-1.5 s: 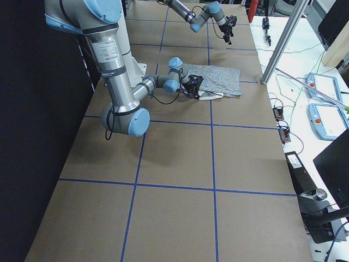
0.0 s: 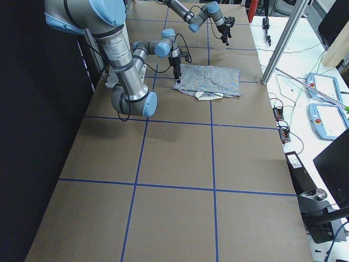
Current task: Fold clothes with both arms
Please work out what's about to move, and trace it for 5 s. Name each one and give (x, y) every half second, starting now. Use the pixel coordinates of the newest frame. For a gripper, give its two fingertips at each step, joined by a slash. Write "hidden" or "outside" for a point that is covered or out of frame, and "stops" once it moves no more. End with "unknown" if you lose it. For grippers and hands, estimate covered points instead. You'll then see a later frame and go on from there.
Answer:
robot's right gripper: (180, 77)/(179, 83) (178, 84)/(178, 87) (177, 86)/(178, 88) (177, 87)/(177, 88) (177, 91)/(177, 91) (175, 95)/(175, 96) (177, 86)/(179, 91) (180, 85)/(181, 89) (178, 87)/(179, 89) (178, 89)/(178, 91) (180, 90)/(180, 90)

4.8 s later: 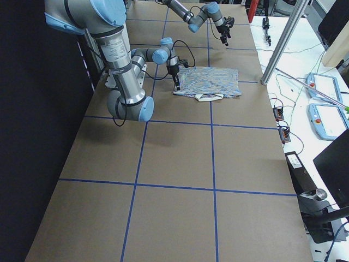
robot's left gripper: (229, 40)/(227, 47) (229, 40)/(227, 47) (228, 41)/(226, 48) (228, 41)/(226, 48) (223, 44)/(221, 49) (196, 53)/(196, 56) (177, 64)/(179, 67) (176, 67)/(178, 69) stops
robot's right gripper: (178, 90)/(179, 90) (180, 92)/(180, 92) (177, 97)/(177, 97) (178, 89)/(179, 94) (185, 77)/(186, 86) (186, 76)/(184, 88) (187, 78)/(183, 91) stops

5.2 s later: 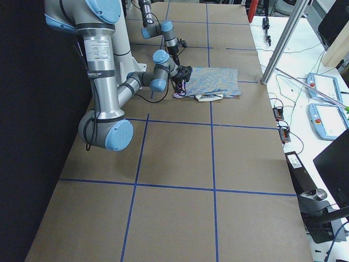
striped polo shirt: (207, 83) (207, 83) (207, 83) (207, 83) (207, 83) (207, 83) (207, 83) (208, 83) (208, 82) (203, 79) (192, 76)
robot's left gripper: (178, 69)/(179, 71) (178, 70)/(178, 70) (178, 70)/(178, 70) (178, 70)/(178, 70) (178, 70)/(178, 70) (178, 70)/(178, 70) (178, 70)/(178, 70) (178, 70)/(178, 70) (178, 68)/(178, 68) (174, 57)/(174, 57) (168, 42)/(168, 42)
robot's right gripper: (188, 80)/(184, 92) (186, 80)/(182, 92) (182, 75)/(176, 84) (180, 83)/(174, 89) (182, 87)/(177, 93) (182, 89)/(177, 95) (181, 90)/(176, 95) (180, 92)/(178, 94) (181, 89)/(181, 89) (180, 78)/(179, 79) (169, 67)/(169, 68)

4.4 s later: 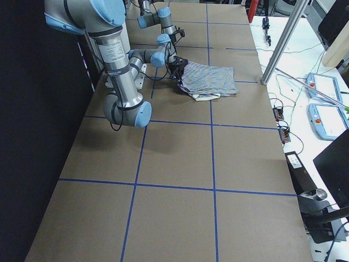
striped polo shirt: (206, 80) (195, 77) (189, 76) (193, 77) (194, 78) (195, 79) (195, 79) (195, 79) (195, 79) (197, 79) (198, 79)
robot's left gripper: (176, 62)/(176, 62) (168, 43)/(168, 43) (179, 45)/(179, 45) (196, 50)/(196, 50) (203, 58)/(203, 58) (204, 59)/(204, 59) (209, 50)/(208, 54) (209, 45)/(208, 51) (209, 46)/(208, 51) (209, 46)/(208, 51) (202, 53)/(202, 58)
robot's right gripper: (181, 83)/(181, 83) (170, 67)/(169, 68) (179, 68)/(178, 69) (200, 74)/(199, 75) (205, 80)/(204, 80) (207, 81)/(206, 82) (206, 75)/(203, 82) (197, 75)/(193, 83) (199, 80)/(197, 87) (216, 84)/(214, 91) (229, 84)/(227, 92)

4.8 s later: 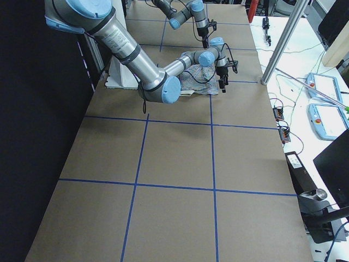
robot's left gripper: (207, 48)/(206, 53) (197, 58)/(197, 64) (198, 63)/(199, 69) (210, 62)/(211, 69) (222, 55)/(222, 62) (215, 45)/(214, 51) (215, 19)/(211, 25) outside/(208, 4) outside/(201, 2) outside/(196, 3) outside
robot's right gripper: (226, 86)/(224, 93) (228, 83)/(226, 91) (225, 83)/(223, 91) (223, 84)/(222, 93) (221, 84)/(220, 92) (215, 83)/(214, 92) (212, 98)/(215, 109) (202, 136)/(207, 152) (177, 162)/(177, 181) (171, 167)/(169, 186) (170, 167)/(168, 187)

